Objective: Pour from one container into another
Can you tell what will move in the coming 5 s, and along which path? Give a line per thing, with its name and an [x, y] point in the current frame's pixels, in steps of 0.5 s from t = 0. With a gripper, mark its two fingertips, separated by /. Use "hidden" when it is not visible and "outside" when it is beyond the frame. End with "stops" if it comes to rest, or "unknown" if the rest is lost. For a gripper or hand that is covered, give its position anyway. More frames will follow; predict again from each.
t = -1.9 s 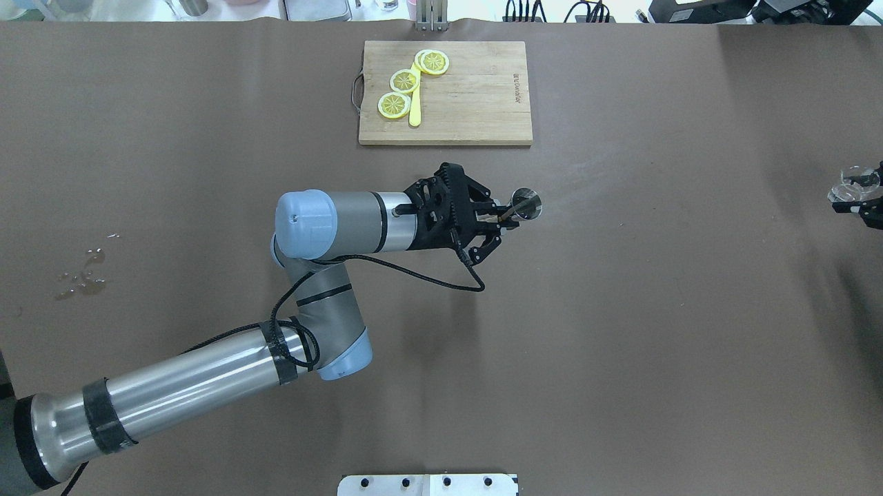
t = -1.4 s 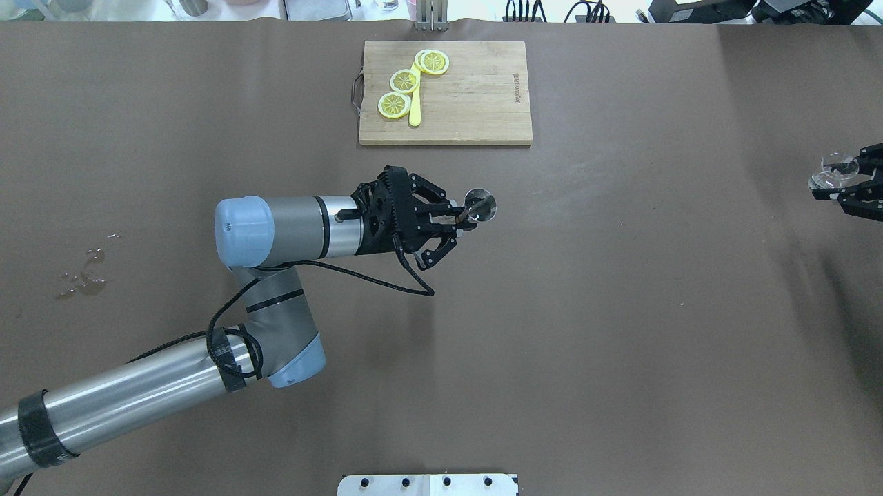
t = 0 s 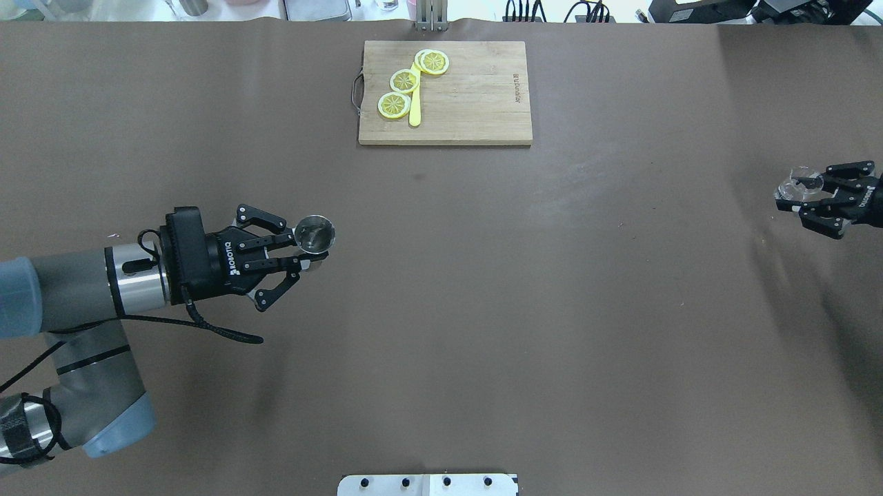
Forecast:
steel jigger: [315, 241] [271, 199] [224, 148] [183, 128] [144, 116] [143, 123] [149, 133] [157, 140] [166, 146] [174, 160] [181, 172]
small clear glass cup: [799, 186] [799, 210] [783, 227] [777, 237] [774, 247] [775, 247] [777, 245] [779, 244] [781, 247] [774, 253] [771, 259]
robot's left gripper: [327, 239]/[330, 252] [284, 200]/[291, 212] [237, 144]/[247, 153] [186, 113]/[200, 118] [146, 107]/[160, 109] [139, 126]/[153, 126] [135, 140]/[148, 137] [157, 140]/[169, 137] [168, 143]/[178, 139] [177, 159]/[187, 155] [182, 169]/[192, 165]
robot's right gripper: [777, 203]/[788, 183] [781, 225]/[791, 204] [762, 242]/[771, 220] [756, 255]/[764, 234] [756, 262]/[764, 240] [754, 265]/[761, 243] [752, 267]/[759, 245] [758, 279]/[770, 238] [759, 280]/[771, 239] [750, 281]/[762, 240] [753, 291]/[763, 249]

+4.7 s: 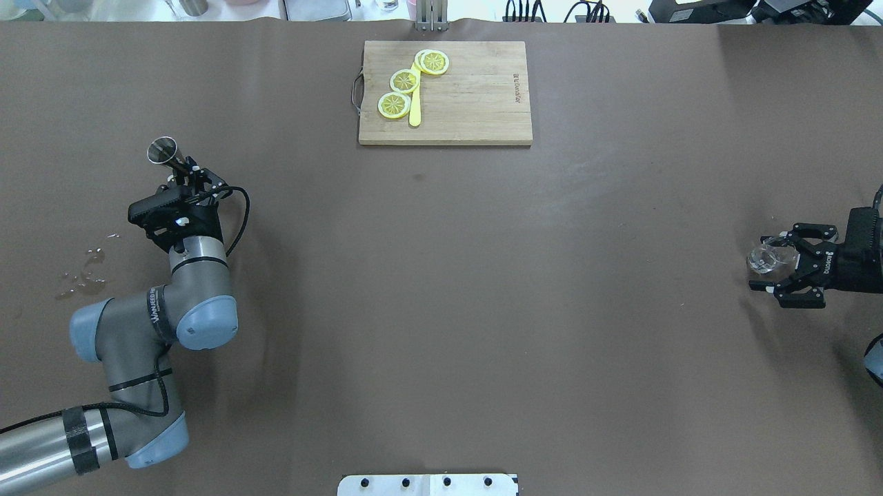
steel jigger: [178, 167] [182, 175] [184, 179] [186, 182] stops
robot's left gripper: [180, 164]/[190, 160] [183, 172]/[194, 168] [184, 175]/[195, 172] [184, 177]/[195, 173] [180, 178]/[198, 173] [171, 184]/[207, 172] [163, 188]/[213, 173] [140, 186]/[193, 171] [136, 178]/[192, 163] [136, 170]/[196, 159] [161, 166]/[223, 164]
robot's right gripper: [749, 284]/[759, 243] [758, 293]/[767, 251] [805, 296]/[813, 253] [863, 303]/[872, 263] outside outside outside outside outside outside outside

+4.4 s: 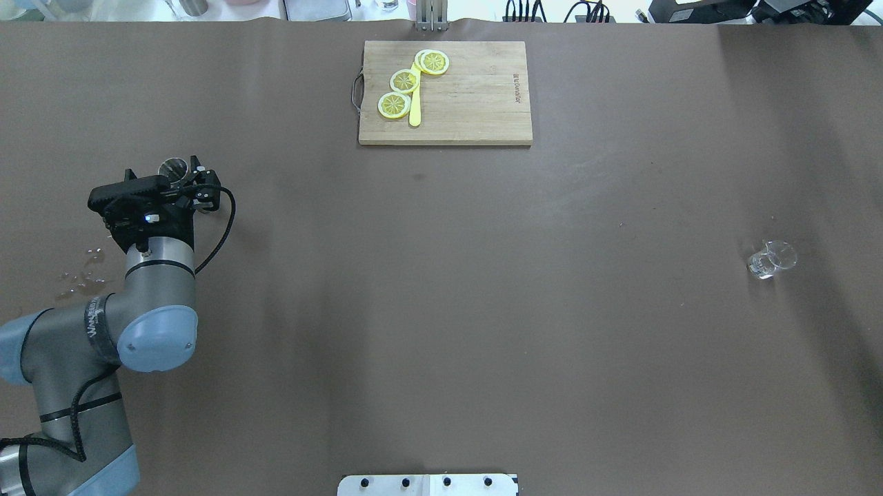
robot's left gripper: [135, 171]/[195, 160] [156, 167]/[218, 163] [209, 165]/[268, 176] [261, 170]/[314, 196] [278, 171]/[319, 212] [269, 153]/[305, 200] [227, 134]/[265, 178] [133, 117]/[175, 155] [4, 116]/[53, 147] outside outside

